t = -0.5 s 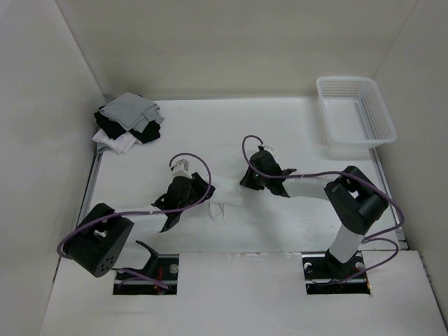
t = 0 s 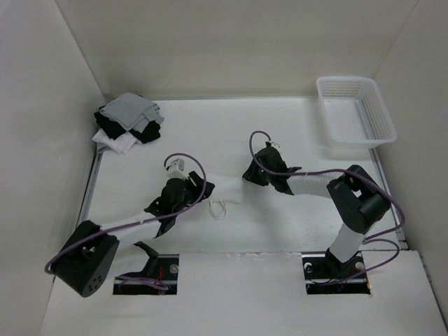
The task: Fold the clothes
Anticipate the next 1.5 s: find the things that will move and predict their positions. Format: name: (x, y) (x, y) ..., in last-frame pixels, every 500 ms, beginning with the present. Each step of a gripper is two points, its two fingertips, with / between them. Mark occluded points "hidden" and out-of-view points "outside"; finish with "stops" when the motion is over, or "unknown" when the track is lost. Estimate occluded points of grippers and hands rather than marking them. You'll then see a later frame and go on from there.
robot's left gripper: (204, 188)/(213, 184) (185, 175)/(196, 170) (164, 188)/(177, 179) unknown
robot's right gripper: (244, 175)/(249, 177) (255, 155)/(270, 160) (279, 162)/(296, 170) unknown

